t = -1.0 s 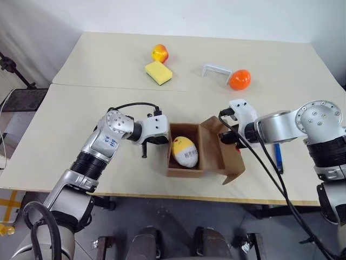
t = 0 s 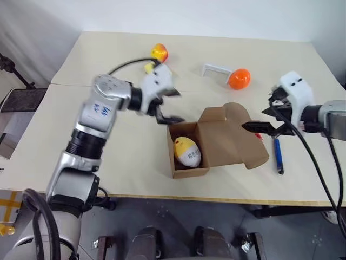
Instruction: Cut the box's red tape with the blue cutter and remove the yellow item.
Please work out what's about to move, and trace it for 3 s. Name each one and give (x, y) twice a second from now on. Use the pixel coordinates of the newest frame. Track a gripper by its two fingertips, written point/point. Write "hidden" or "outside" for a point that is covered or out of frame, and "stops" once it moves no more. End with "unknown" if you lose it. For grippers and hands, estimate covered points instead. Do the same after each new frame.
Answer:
yellow and white egg-shaped toy: (187, 152) (185, 152) (189, 147) (173, 94) (153, 88) (132, 96) (119, 101)
left gripper: (181, 94)/(185, 120) (193, 141)/(190, 158) (193, 139)/(193, 147) (177, 86)/(179, 90) (162, 90)/(166, 100) (147, 112)/(154, 129) (135, 133)/(142, 156)
right gripper: (262, 112)/(242, 126) (269, 112)/(249, 128) (271, 113)/(251, 129) (265, 108)/(250, 127) (269, 107)/(256, 127) (274, 108)/(264, 129) (278, 118)/(270, 140)

